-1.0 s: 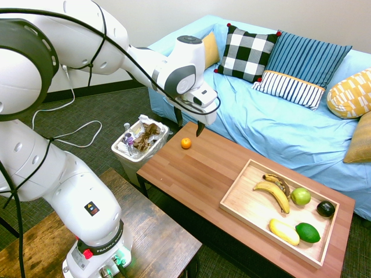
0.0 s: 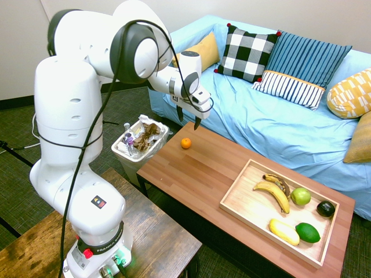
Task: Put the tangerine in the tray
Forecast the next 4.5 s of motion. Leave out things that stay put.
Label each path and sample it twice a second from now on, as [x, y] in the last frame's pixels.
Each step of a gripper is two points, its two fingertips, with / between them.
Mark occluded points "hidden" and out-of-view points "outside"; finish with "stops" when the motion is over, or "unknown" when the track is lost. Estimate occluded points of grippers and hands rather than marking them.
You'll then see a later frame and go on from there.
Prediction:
orange tangerine: [186, 143] [186, 143] [186, 143] [186, 143] [193, 138] [211, 136] [254, 162] [263, 192] [261, 194] [258, 197]
gripper: [196, 129]/[183, 121] [193, 140]/[181, 132] [193, 148]/[182, 140] [193, 148]/[182, 141] [190, 147]/[183, 142] [217, 134]/[211, 129] [265, 171]/[259, 163] [265, 200]/[260, 191] [261, 203]/[256, 195] [261, 204]/[256, 196]

